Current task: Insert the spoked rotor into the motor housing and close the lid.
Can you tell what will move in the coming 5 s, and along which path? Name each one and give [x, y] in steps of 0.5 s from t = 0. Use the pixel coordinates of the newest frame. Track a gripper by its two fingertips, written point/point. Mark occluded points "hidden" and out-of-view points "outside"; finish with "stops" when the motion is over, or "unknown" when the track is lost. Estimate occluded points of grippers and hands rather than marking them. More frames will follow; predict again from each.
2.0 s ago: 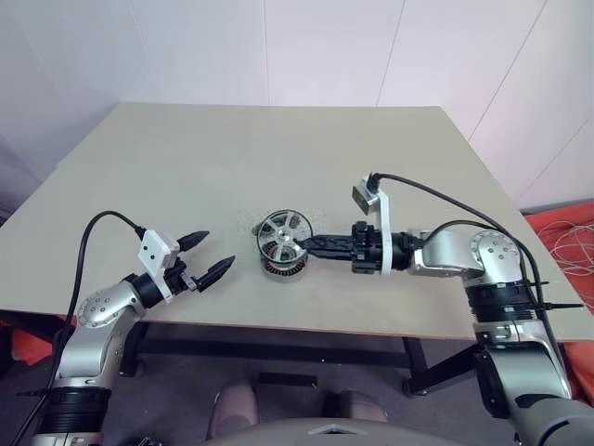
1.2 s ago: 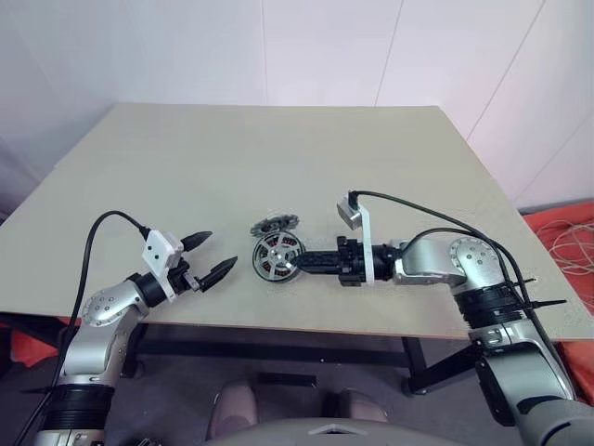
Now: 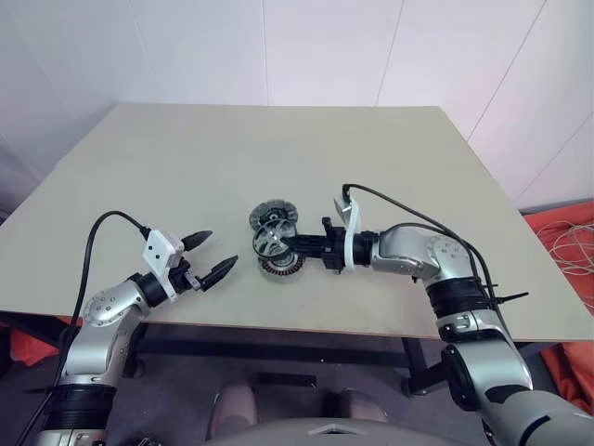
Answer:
spoked metal rotor: [276, 240] [278, 247] [280, 253] [279, 252] [282, 254] [284, 255] [283, 255] [282, 255] [280, 255] stops
grey hinged housing lid: [274, 216] [275, 220] [274, 222] [274, 221] [274, 222] [275, 221] [274, 222] [274, 223] [269, 223] [268, 223] [264, 223]
left gripper: [213, 231]/[239, 256] [214, 231]/[239, 256] [214, 231]/[239, 256] [214, 231]/[239, 256] [218, 230]/[243, 254] [222, 230]/[246, 253] [227, 230]/[252, 253] [229, 230]/[254, 253] [226, 234]/[251, 256] stops
right gripper: [280, 240]/[286, 245] [285, 246]/[290, 252] [289, 253]/[293, 260] [287, 246]/[292, 260] [299, 251]/[302, 258] [302, 254]/[304, 256] [284, 248]/[287, 252] [279, 252]/[282, 255] [305, 240]/[309, 258] [300, 241]/[319, 266] [293, 245]/[322, 268]

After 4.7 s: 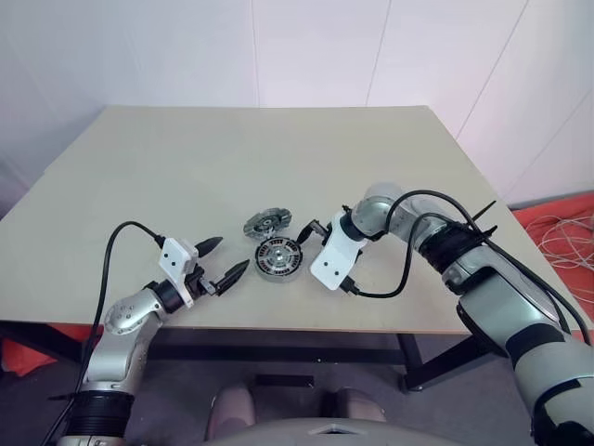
spoked metal rotor: [279, 255] [273, 254] [267, 254] [269, 246] [272, 237] [278, 229] [281, 239] stops
round grey motor housing: [279, 259] [273, 259] [267, 258] [269, 249] [272, 241] [278, 233] [281, 243] stops
grey hinged housing lid: [267, 223] [261, 223] [255, 222] [274, 214] [287, 210] [299, 201] [299, 210] stops
left gripper: [223, 237]/[250, 259] [224, 236]/[251, 258] [225, 235]/[251, 257] [229, 232]/[253, 256] [233, 230]/[257, 254] [235, 229]/[260, 252] stops
right gripper: [296, 243]/[326, 268] [291, 245]/[319, 268] [287, 247]/[313, 268] [282, 240]/[300, 267] [271, 228]/[282, 260] [273, 222]/[277, 245] [277, 234]/[278, 249] [281, 235]/[283, 244] [285, 239]/[297, 266] [285, 239]/[302, 273] [279, 231]/[291, 263]

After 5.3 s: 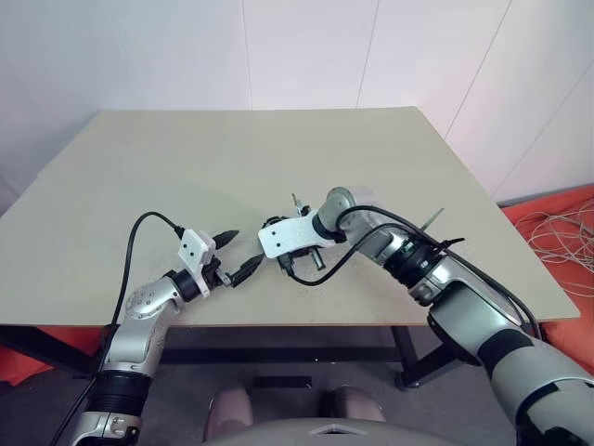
grey hinged housing lid: [303, 212] [297, 211] [294, 210] [291, 211] [291, 211] [284, 218] [278, 227] [278, 235] stops
left gripper: [239, 230]/[265, 253] [241, 229]/[265, 252] [240, 227]/[264, 251] [235, 226]/[260, 249] [222, 227]/[248, 247] [218, 228]/[244, 248] [218, 229]/[245, 248] [219, 229]/[246, 248] [220, 226]/[246, 246] stops
right gripper: [274, 226]/[283, 259] [273, 229]/[284, 260] [267, 222]/[280, 257] [247, 177]/[256, 225] [314, 174]/[317, 186] [299, 208]/[301, 210] [280, 225]/[282, 228] [275, 240]/[277, 243] [280, 221]/[277, 239] [277, 214]/[271, 243] [273, 218]/[268, 249]

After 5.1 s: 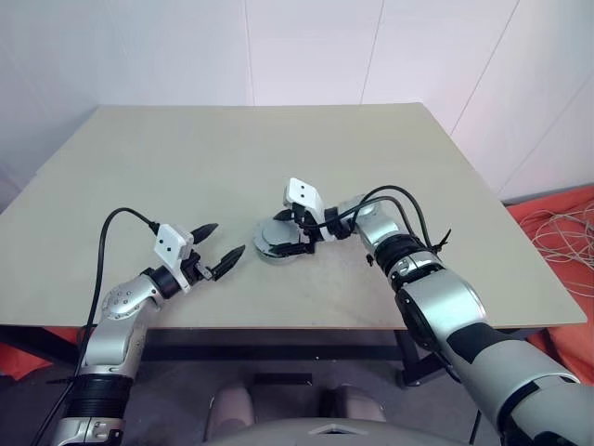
left gripper: [218, 223]/[245, 244] [219, 223]/[246, 245] [215, 232]/[242, 254] [209, 246]/[235, 267] [212, 247]/[238, 268] [215, 248]/[241, 269] [219, 245]/[245, 265] [225, 236]/[246, 252] [247, 229]/[252, 233] [257, 232]/[259, 234] [258, 233]/[260, 235]
right gripper: [272, 218]/[268, 250] [275, 219]/[270, 249] [276, 222]/[272, 250] [276, 222]/[273, 251] [275, 222]/[272, 250] [275, 221]/[271, 249] [276, 221]/[271, 249] [277, 221]/[272, 248] [276, 221]/[271, 248] [275, 221]/[271, 251] [287, 217]/[286, 239]

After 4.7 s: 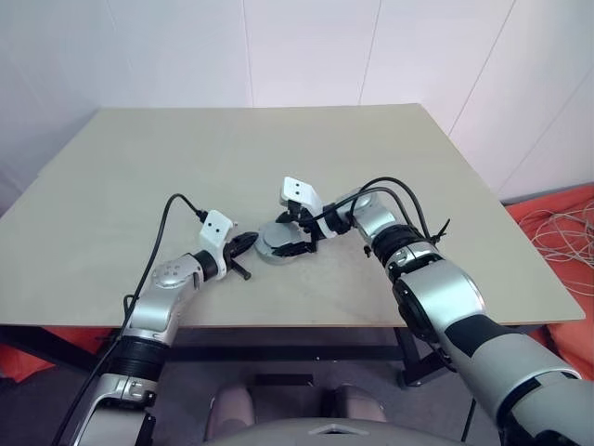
round grey motor housing: [278, 242] [280, 241] [282, 241] [284, 241] [283, 240] [280, 240] [281, 230] [276, 224] [270, 219] [264, 215] [266, 219]
grey hinged housing lid: [278, 239] [280, 238] [282, 237] [284, 237] [283, 236] [280, 236] [281, 226] [276, 220] [270, 216] [264, 212] [266, 217]
left gripper: [257, 232]/[259, 234] [259, 233]/[260, 235] [260, 233]/[262, 236] [262, 234]/[264, 236] [261, 234]/[263, 236] [253, 233]/[255, 236] [239, 223]/[237, 229] [241, 215]/[238, 226] [247, 209]/[244, 226] [252, 203]/[250, 226] [255, 209]/[252, 231]
right gripper: [275, 221]/[271, 254] [295, 214]/[295, 230] [311, 218]/[318, 223] [294, 236]/[312, 251] [289, 236]/[301, 249] [291, 236]/[300, 246] [294, 226]/[302, 237] [291, 221]/[299, 232] [287, 217]/[294, 229] [282, 213]/[290, 226] [279, 207]/[290, 224]

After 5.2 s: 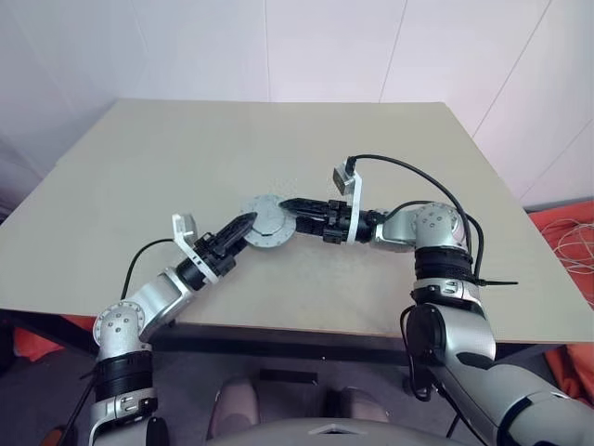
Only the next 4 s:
round grey motor housing: [267, 222] [234, 210] [201, 198] [171, 214] [165, 217] [167, 222] [167, 222] [164, 223] [162, 224]
grey hinged housing lid: [267, 219] [234, 207] [201, 195] [171, 211] [165, 215] [166, 218] [166, 219] [164, 219] [161, 220]
left gripper: [257, 213]/[253, 234] [224, 202]/[225, 222] [190, 190]/[197, 210] [160, 205]/[167, 222] [152, 208]/[159, 225] [150, 213]/[168, 230] [155, 219]/[190, 224] [165, 212]/[198, 222] [175, 206]/[205, 221]
right gripper: [278, 204]/[291, 224] [293, 205]/[302, 217] [308, 206]/[313, 211] [309, 205]/[298, 239] [309, 208]/[298, 242] [312, 210]/[301, 244] [322, 211]/[309, 244] [340, 212]/[324, 242] [357, 214]/[340, 240]

